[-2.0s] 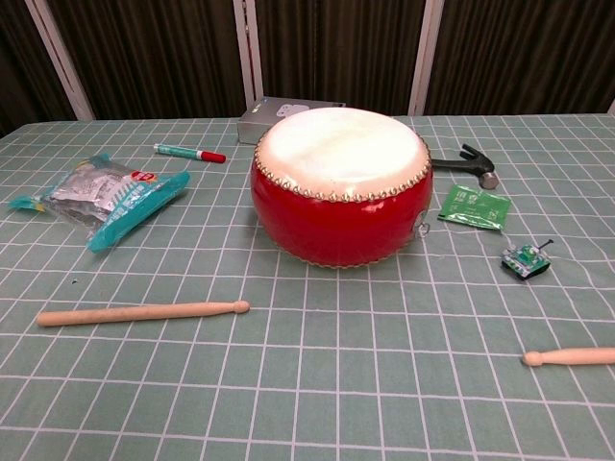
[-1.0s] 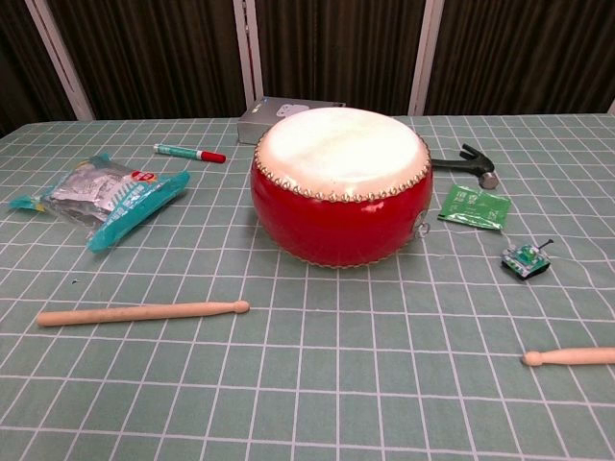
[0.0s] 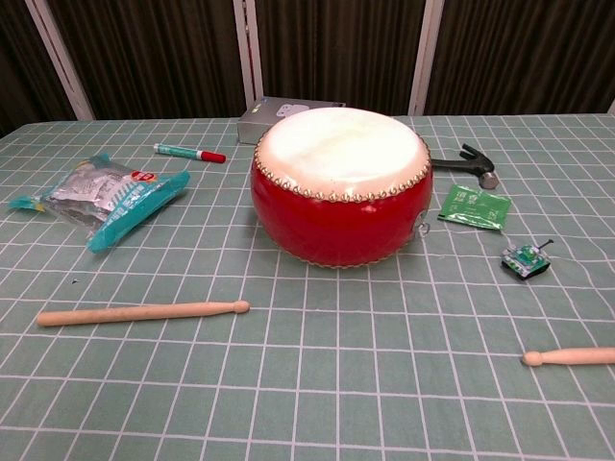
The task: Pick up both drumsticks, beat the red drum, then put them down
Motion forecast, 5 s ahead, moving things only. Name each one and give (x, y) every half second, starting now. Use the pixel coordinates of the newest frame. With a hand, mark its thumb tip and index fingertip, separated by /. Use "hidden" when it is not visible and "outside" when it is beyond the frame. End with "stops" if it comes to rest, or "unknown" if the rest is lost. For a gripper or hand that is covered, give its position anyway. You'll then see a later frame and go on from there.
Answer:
wooden drumstick: (573, 356) (573, 356) (573, 356) (571, 352) (561, 332) (570, 206) (580, 137) (586, 119) (586, 131) (584, 143) (584, 146)
left robot hand: outside outside outside outside outside outside outside (0, 275)/(4, 253) (43, 299)/(52, 277) (77, 315)/(88, 292) (88, 326)/(97, 303)

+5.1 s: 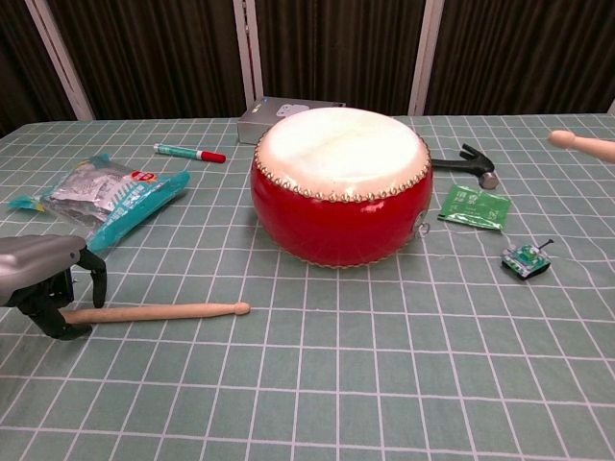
wooden drumstick: (144, 313) (146, 313) (122, 237) (95, 115) (105, 48) (109, 38) (86, 33) (56, 18) (31, 10) hidden hidden
wooden drumstick: (584, 146) (585, 147) (582, 158) (570, 151) (549, 120) (530, 103) (496, 90) (440, 74) (421, 28) (417, 96) (413, 121)
left robot hand: (90, 328)/(99, 306) (96, 324)/(99, 309) (63, 250)/(65, 233) (30, 141)/(29, 121) (49, 78)/(45, 55) (55, 67)/(51, 46) (41, 64)/(36, 42) (33, 45)/(25, 23) (23, 33)/(15, 10) outside outside
right robot hand: outside outside outside outside outside (586, 125)/(592, 103) (543, 113)/(550, 92) (480, 98)/(489, 77) (453, 61)/(467, 40) (457, 114)/(460, 93) (462, 124)/(456, 102)

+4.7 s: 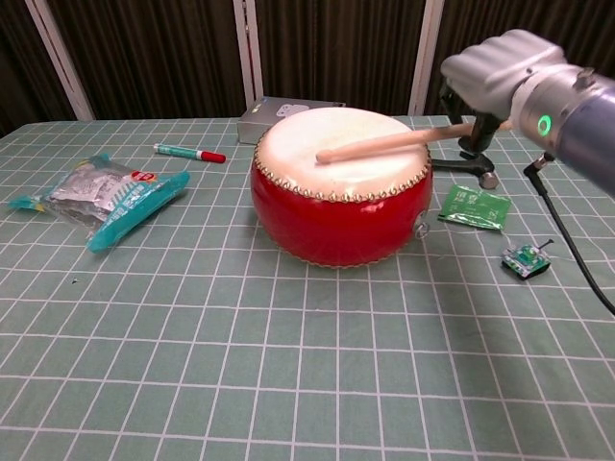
wooden drumstick: hidden hidden (19, 4) (150, 21) (195, 16) (277, 32) (244, 109) (196, 57) (115, 9) hidden hidden
wooden drumstick: (419, 137) (409, 109) (490, 43) (530, 13) (583, 6) (590, 4) (586, 5) hidden (569, 10) (537, 17) (470, 86)
left robot hand: outside outside (21, 20)/(13, 1) (101, 46)/(97, 23) (178, 34)/(172, 12) (223, 50)/(225, 29) (192, 119)/(199, 103) (198, 60)/(198, 53) (137, 15)/(129, 2) (57, 15)/(47, 1) outside
right robot hand: (463, 145)/(457, 125) (461, 110)/(455, 86) (532, 65)/(542, 38) (592, 44)/(602, 15) outside outside outside outside (597, 37)/(607, 10) (566, 44)/(577, 17) (508, 104)/(513, 81)

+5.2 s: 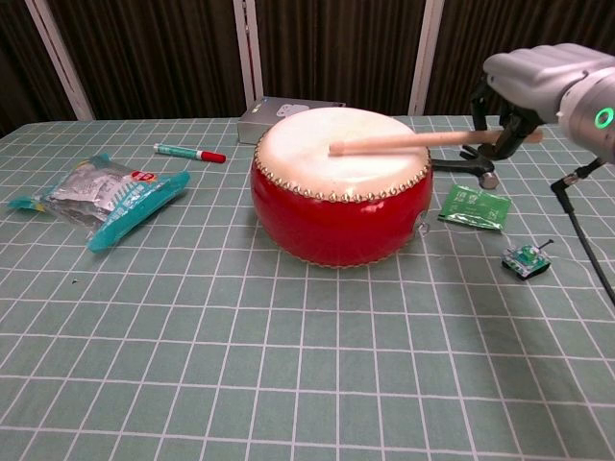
wooden drumstick: hidden hidden (38, 12) (191, 26) (245, 57) (225, 113) (206, 62) (127, 103) (81, 202) (86, 260) (109, 292)
wooden drumstick: (436, 139) (434, 108) (515, 13) (572, 6) (607, 1) (609, 1) hidden (582, 70) (596, 163) (607, 244) hidden
left robot hand: outside outside (67, 12)/(56, 0) (151, 53)/(148, 29) (194, 80)/(195, 57) (176, 126)/(182, 105) (156, 85)/(156, 59) (62, 132)/(64, 105) (8, 223)/(12, 200) (29, 277)/(30, 256) (42, 308)/(57, 281)
right robot hand: (482, 151)/(480, 131) (486, 109)/(482, 84) (571, 45)/(582, 15) (603, 39)/(612, 10) outside outside outside outside outside outside outside

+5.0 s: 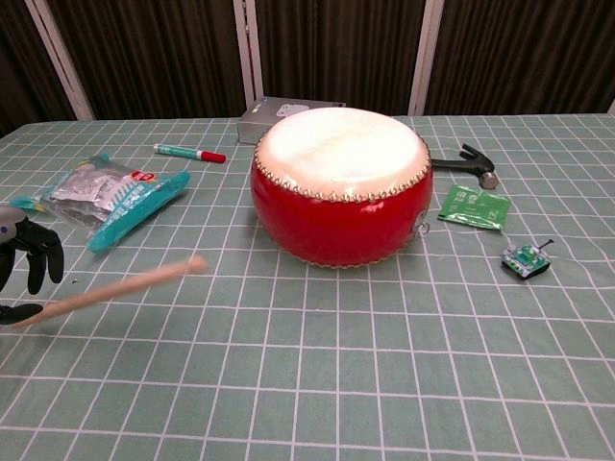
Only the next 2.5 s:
wooden drumstick: (109, 292) (113, 341) stops
left robot hand: (42, 308)/(57, 281) (41, 318)/(66, 275) (36, 311)/(73, 245) (29, 303)/(77, 201) outside outside

